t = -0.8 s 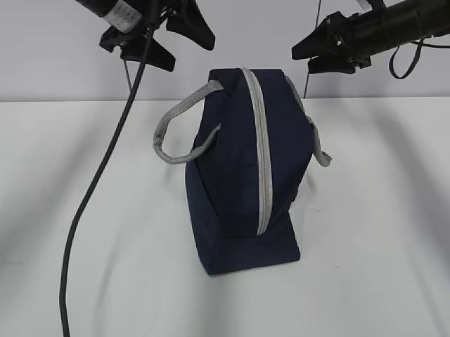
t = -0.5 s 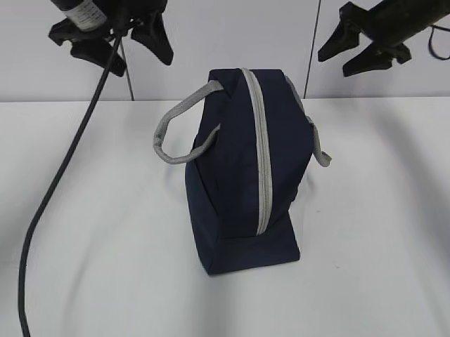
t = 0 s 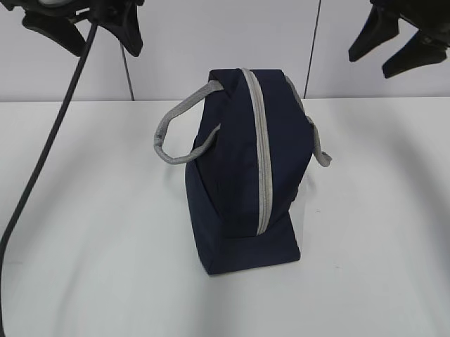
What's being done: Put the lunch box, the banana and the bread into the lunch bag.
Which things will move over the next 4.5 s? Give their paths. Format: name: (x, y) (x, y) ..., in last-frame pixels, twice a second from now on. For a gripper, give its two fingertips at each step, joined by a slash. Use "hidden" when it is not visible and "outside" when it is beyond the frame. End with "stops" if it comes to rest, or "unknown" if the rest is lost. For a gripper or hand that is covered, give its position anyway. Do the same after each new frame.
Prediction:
robot's left gripper: (86, 48)/(130, 47) (5, 67)/(53, 67) outside outside stops
robot's right gripper: (352, 57)/(381, 70) (433, 86)/outside outside outside outside outside stops

